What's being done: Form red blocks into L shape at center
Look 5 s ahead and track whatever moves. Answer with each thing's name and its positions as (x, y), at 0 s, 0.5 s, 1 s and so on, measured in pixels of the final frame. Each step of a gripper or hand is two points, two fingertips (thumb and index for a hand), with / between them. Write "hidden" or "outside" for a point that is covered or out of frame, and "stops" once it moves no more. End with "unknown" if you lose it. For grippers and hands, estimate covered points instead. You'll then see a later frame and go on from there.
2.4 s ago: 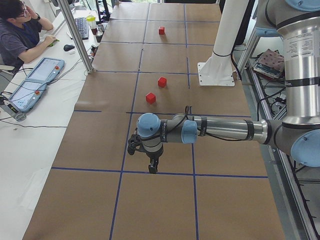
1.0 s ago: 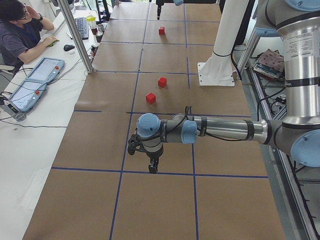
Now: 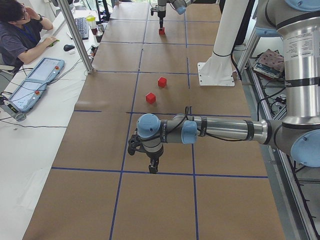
red cube: (162, 31) (162, 31) (161, 31) (159, 31) (157, 35) (159, 49) (160, 64) (162, 71) stops
robot's right gripper: (162, 32)/(162, 27) (162, 33)/(162, 28) (163, 34)/(163, 29) (162, 32)/(161, 30) (157, 35)/(156, 32) (157, 49)/(157, 46) (160, 68)/(160, 64) (162, 73)/(163, 69) stops

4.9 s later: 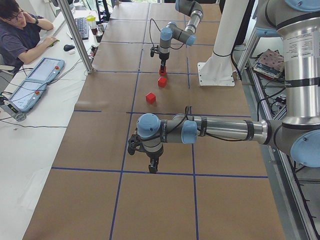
robot's left gripper: (156, 170)/(159, 153) (155, 170)/(159, 153) (155, 169)/(158, 152) (152, 165)/(156, 148) (133, 144)/(140, 129) (129, 126)/(138, 113) (138, 103)/(147, 92) (148, 88)/(155, 78) (157, 83)/(162, 75) (159, 84)/(163, 76) (160, 84)/(163, 76)
robot's right gripper: (163, 73)/(163, 69) (163, 74)/(164, 68) (161, 71)/(162, 64) (150, 53)/(151, 47) (141, 28)/(139, 23) (148, 5)/(145, 1) outside outside stops

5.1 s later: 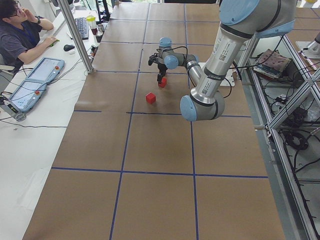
red cube: (162, 82) (162, 82) (161, 81) (157, 79) (154, 75) (153, 71) stops
robot's left gripper: (160, 84)/(164, 76) (161, 85)/(164, 78) (161, 86)/(164, 80) (156, 83)/(158, 78) (151, 78)/(152, 73) (151, 73)/(151, 69) (155, 72)/(155, 68) stops

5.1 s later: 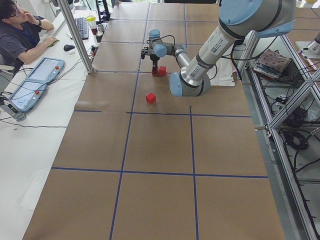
human hand on the left: (22, 16)/(18, 9) (22, 16)/(18, 9) (22, 16)/(18, 9) (22, 16)/(18, 10) (22, 16)/(18, 10) (22, 16)/(18, 10) (22, 16)/(18, 10) (23, 17)/(21, 12) (24, 18)/(23, 13) (26, 19)/(25, 14) (27, 20)/(26, 15)
robot's left gripper: (155, 74)/(156, 70) (155, 73)/(156, 69) (156, 74)/(156, 69) (156, 74)/(156, 69) (156, 73)/(156, 69) (156, 74)/(156, 69) (156, 74)/(156, 69) (156, 74)/(156, 69) (156, 74)/(156, 69) (156, 74)/(156, 69) (152, 70)/(153, 63)

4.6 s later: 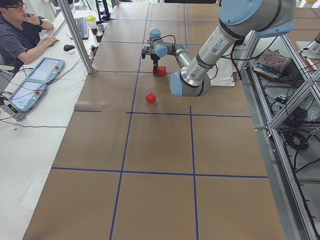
red cube: (150, 98) (150, 98) (150, 98) (150, 98) (150, 98) (150, 98) (150, 98) (151, 95) (152, 89) (153, 83) (152, 78)
robot's left gripper: (156, 74)/(156, 68) (151, 70)/(152, 62) (143, 79)/(148, 70) (142, 89)/(151, 82) (143, 93)/(151, 86) (144, 96)/(152, 88) (146, 98)/(153, 90) (147, 100)/(153, 92) (148, 100)/(153, 95) (149, 89)/(152, 84) (153, 80)/(151, 75)

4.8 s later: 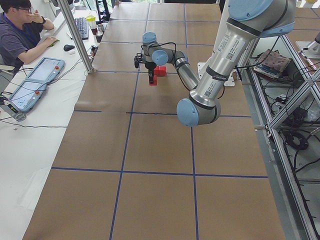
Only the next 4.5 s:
red cube: (153, 80) (152, 75) (151, 73) (152, 73) (153, 73) (154, 73) (155, 74) stops
robot's left gripper: (152, 84)/(152, 78) (154, 78)/(149, 74) (156, 75)/(148, 74) (155, 74)/(148, 74) (157, 73)/(150, 74) (157, 74)/(150, 74) stops

